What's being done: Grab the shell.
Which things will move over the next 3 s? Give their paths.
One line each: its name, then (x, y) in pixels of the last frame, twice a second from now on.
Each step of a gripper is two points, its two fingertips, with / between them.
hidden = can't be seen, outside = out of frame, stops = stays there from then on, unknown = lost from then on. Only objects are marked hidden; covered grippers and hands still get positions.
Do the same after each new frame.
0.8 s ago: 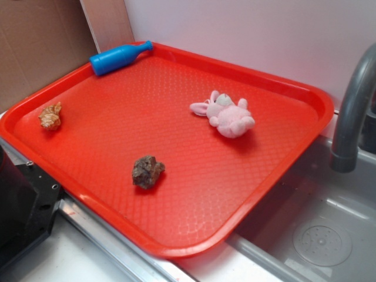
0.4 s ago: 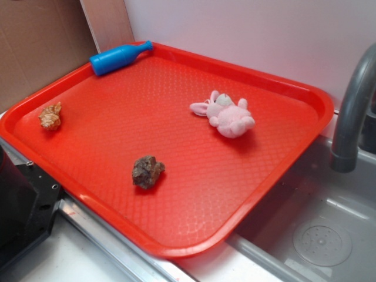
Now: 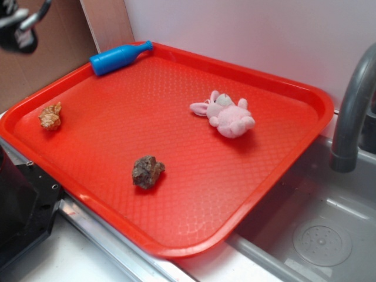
robot's right gripper: outside/(32, 53) (4, 74)/(47, 71) (16, 77)/(57, 74) (32, 83)/(71, 79) (37, 116)/(76, 114) (41, 124)/(79, 124) (53, 127)/(78, 128)

